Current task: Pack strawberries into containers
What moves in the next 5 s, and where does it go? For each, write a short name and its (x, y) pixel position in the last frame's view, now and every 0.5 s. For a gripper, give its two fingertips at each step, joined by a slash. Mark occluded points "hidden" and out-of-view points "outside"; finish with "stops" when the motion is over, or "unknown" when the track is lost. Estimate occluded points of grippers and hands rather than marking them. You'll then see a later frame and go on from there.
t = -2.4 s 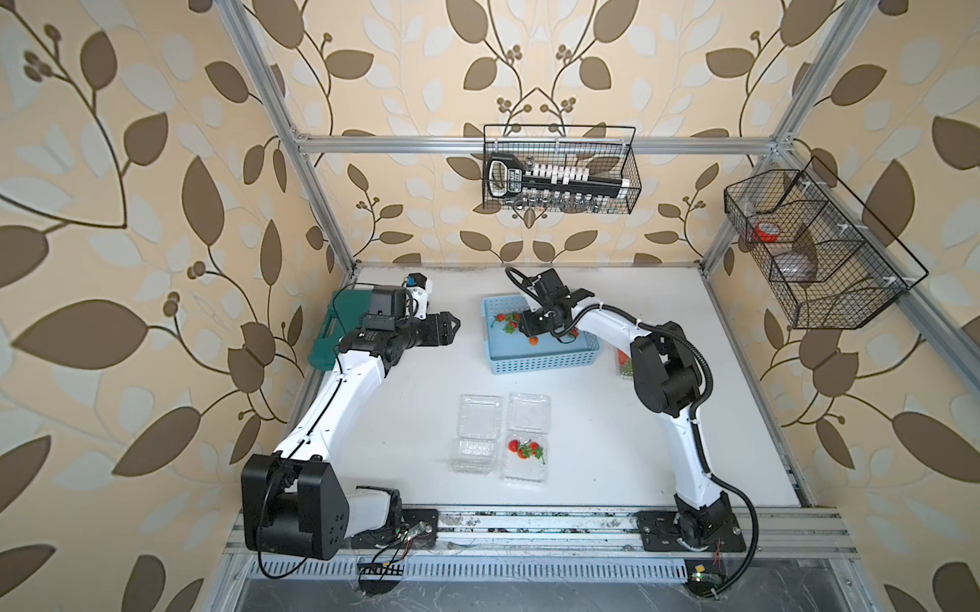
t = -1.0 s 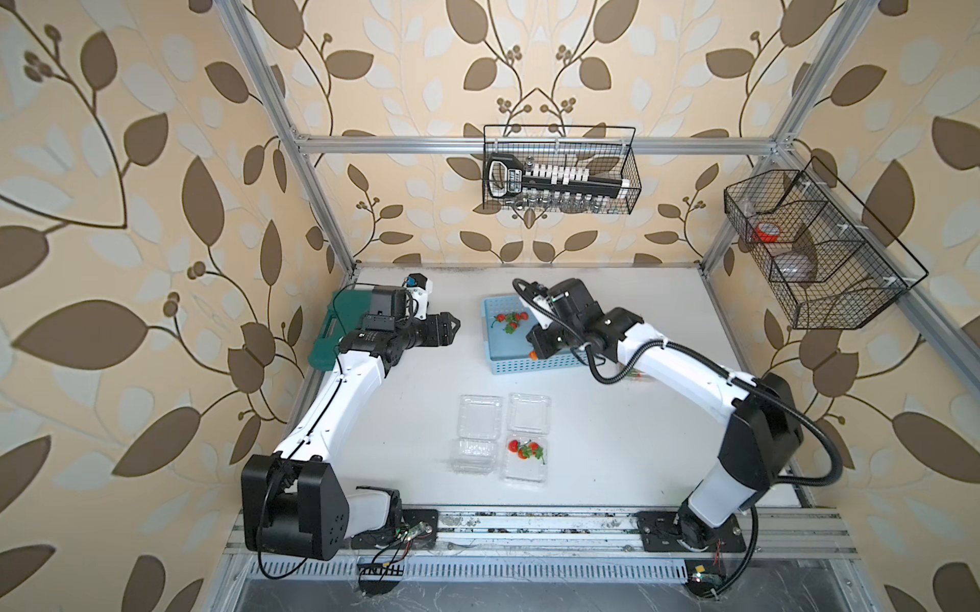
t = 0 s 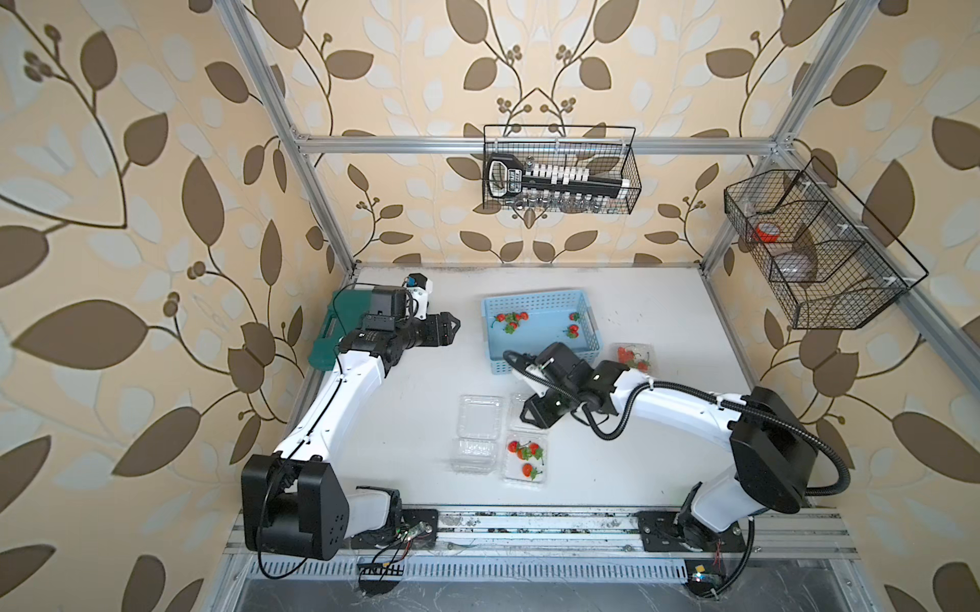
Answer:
robot's right gripper: (521, 420)/(531, 412) (562, 319)/(576, 317) (563, 324)/(575, 319) (569, 328)/(576, 325) (569, 326)/(569, 326) (568, 314)/(568, 314) (568, 345)/(585, 341) (570, 339)/(579, 338) (569, 329)/(574, 328) (569, 313)/(574, 313) (542, 386)/(546, 383)

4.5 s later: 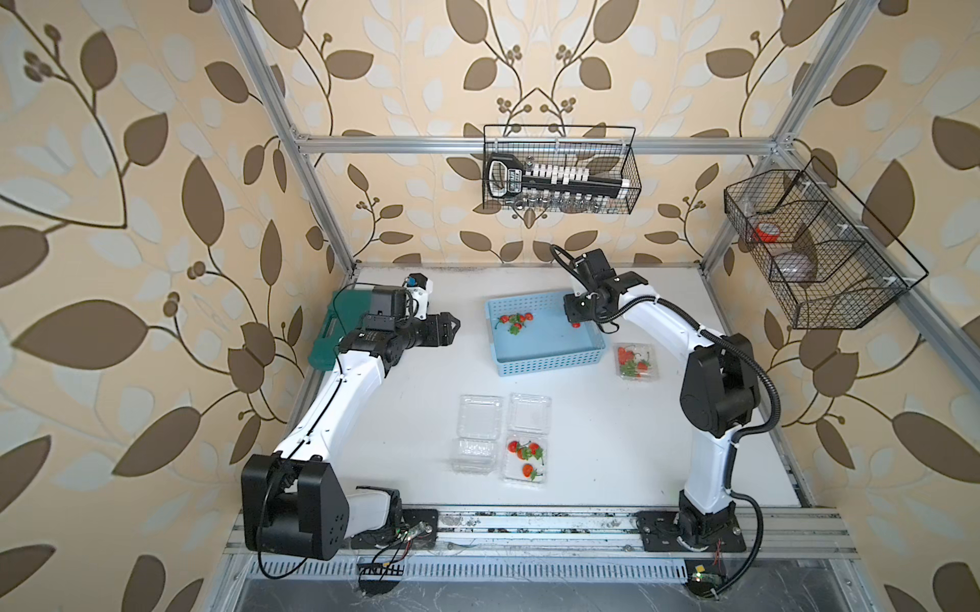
robot's right gripper: (569, 313)/(574, 313) (542, 386)/(546, 383) (526, 462)/(529, 458) (524, 448)/(533, 438) (557, 331)/(570, 328) (566, 320)/(578, 319) (568, 323)/(580, 321) (566, 320)/(575, 319) (570, 318)/(571, 318) (572, 302)/(577, 302) (569, 321)/(582, 320)

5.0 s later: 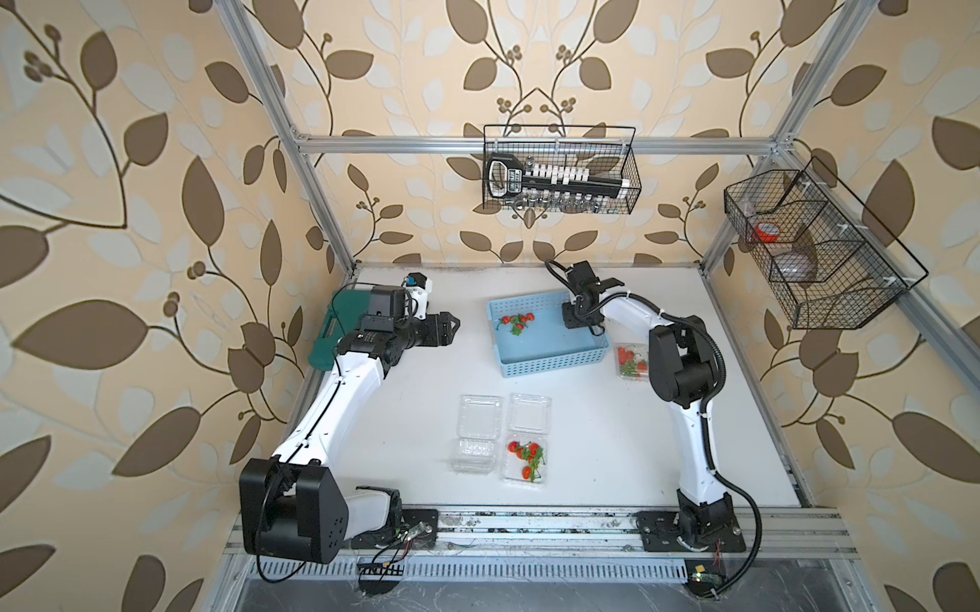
strawberry: (528, 473) (528, 473) (528, 473) (528, 473) (528, 473) (529, 473) (531, 476) (531, 476) (534, 477) (543, 474) (555, 459)
strawberry: (533, 461) (533, 461) (533, 461) (533, 461) (533, 461) (533, 461) (533, 462) (533, 463) (536, 466) (543, 465) (555, 450)
strawberry: hidden hidden hidden hidden hidden (522, 426) (521, 470) (521, 470) (523, 471) (531, 472) (543, 462)
robot's left gripper: (431, 323)/(459, 323) (431, 323)/(459, 323) (432, 323)/(460, 323) (432, 323)/(460, 323) (432, 323)/(460, 324) (432, 323)/(460, 324) (432, 323)/(460, 324) (432, 323)/(460, 323) (432, 323)/(460, 324) (443, 326)/(471, 328) (466, 355)/(491, 352)
robot's right gripper: (569, 321)/(582, 320) (573, 320)/(581, 319) (574, 318)/(578, 317) (575, 306)/(579, 305) (561, 338)/(566, 337) (518, 434)/(522, 431) (516, 458)/(528, 449) (543, 441)/(557, 435) (541, 456)/(554, 452) (553, 458)/(558, 456) (567, 439)/(569, 439)

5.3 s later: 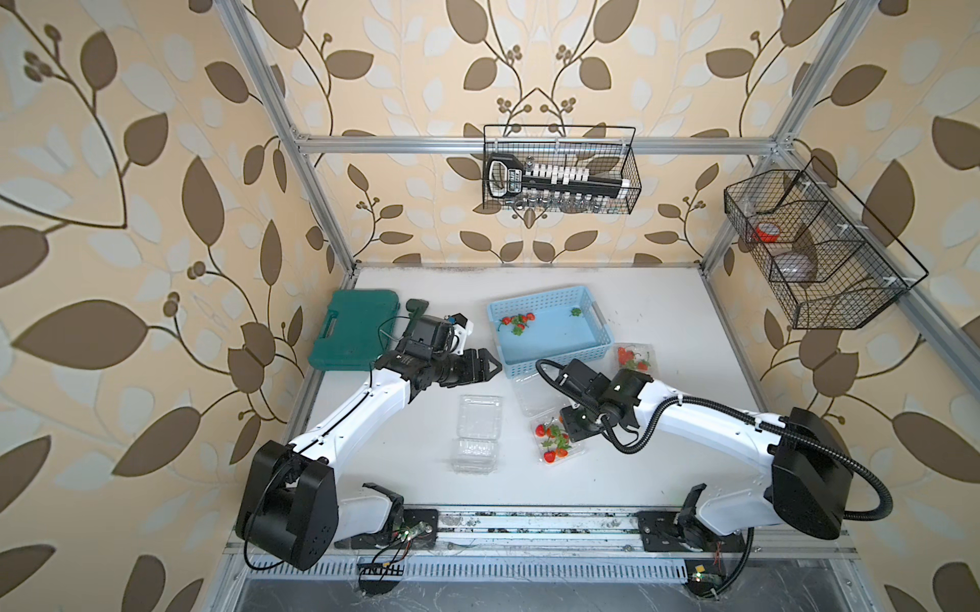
strawberry: (550, 456) (549, 450) (545, 444) (541, 441) (537, 440) (537, 443) (536, 447) stops
robot's left gripper: (476, 372)/(500, 367) (489, 379)/(512, 373) (496, 386)/(518, 381) (507, 385)/(528, 379) (514, 377)/(533, 370) (518, 381)/(536, 375) (520, 389)/(539, 386) (523, 386)/(541, 384) (534, 387)/(552, 390) (549, 398)/(568, 406) (550, 418)/(571, 432)
robot's right gripper: (572, 429)/(574, 428) (573, 424)/(575, 423) (569, 417)/(570, 416) (564, 412)/(565, 412) (561, 414)/(562, 413) (559, 419)/(560, 418) (557, 422)/(560, 421) (556, 421)/(567, 418) (582, 414)/(593, 415) (589, 407)/(600, 410) (586, 415)/(596, 419)

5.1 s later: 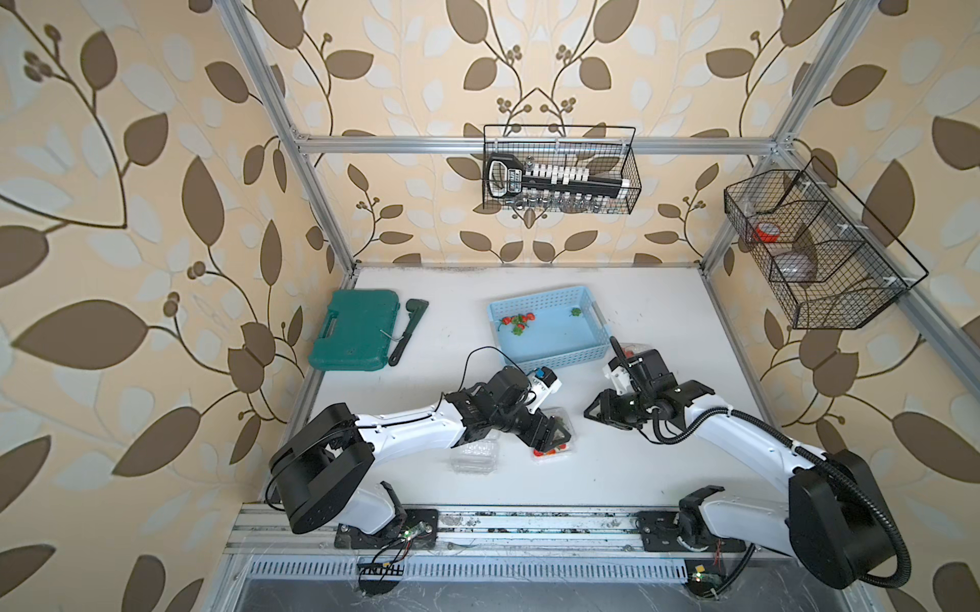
clear clamshell container: (550, 433) (551, 435) (551, 435) (549, 436) (549, 434) (556, 432) (568, 426) (598, 412) stops
strawberry: (551, 448) hidden hidden hidden hidden hidden (572, 440) (602, 425) stops
strawberry: hidden hidden hidden hidden (556, 441) hidden hidden hidden (609, 421) stops
strawberry: (539, 451) hidden hidden hidden hidden hidden (563, 443) (593, 427) stops
robot's left gripper: (548, 422)/(568, 437) (547, 425)/(568, 445) (546, 424)/(567, 443) (547, 424)/(568, 444) (533, 404)/(556, 424) (463, 349)/(488, 351) (480, 362)/(499, 364) (479, 365)/(499, 367) (467, 335)/(492, 338) stops
robot's right gripper: (585, 415)/(595, 419) (573, 429)/(583, 431) (568, 442)/(578, 443) (568, 446)/(576, 448) (565, 432)/(575, 432) (515, 456)/(525, 450) (533, 435)/(544, 433) (558, 405)/(569, 404) (548, 323)/(560, 322) (562, 307)/(574, 305) (568, 308)/(577, 307)

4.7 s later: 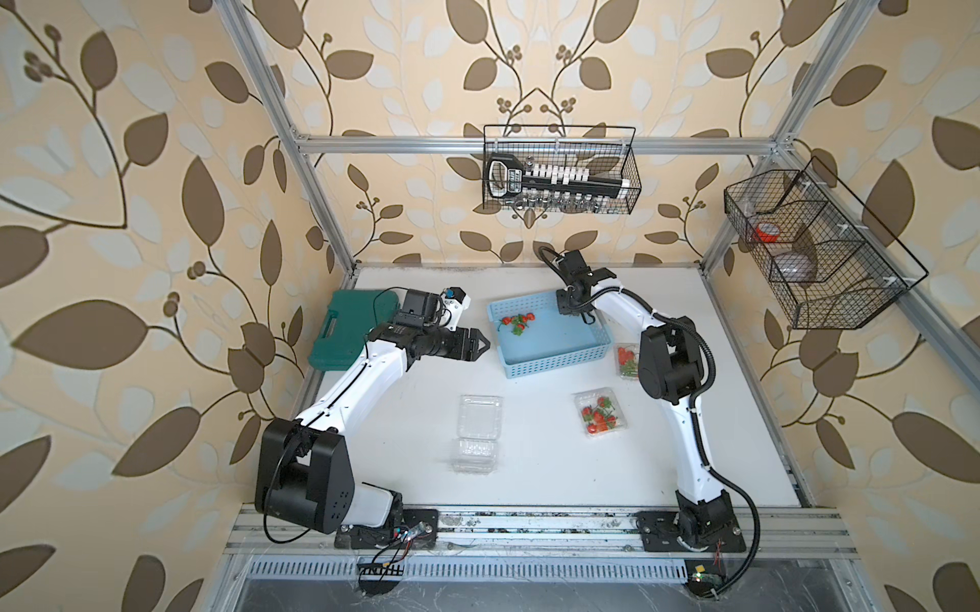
strawberry: hidden hidden hidden hidden (539, 334) (514, 379) (488, 424) (473, 451) stops
robot's left gripper: (465, 342)/(489, 345) (465, 342)/(489, 345) (465, 342)/(490, 345) (465, 342)/(490, 345) (457, 336)/(481, 338) (433, 325)/(458, 323) (434, 326)/(459, 323) (436, 326)/(460, 323) (439, 306)/(463, 303) (441, 316)/(464, 313) (441, 315)/(464, 312)
robot's right gripper: (567, 306)/(578, 305) (569, 312)/(578, 311) (571, 316)/(575, 316) (576, 315)/(576, 315) (544, 342)/(544, 342) (491, 438)/(491, 438) (478, 450)/(482, 446) (495, 396)/(502, 391) (532, 319)/(543, 320) (514, 328)/(526, 330) (512, 331)/(520, 333)

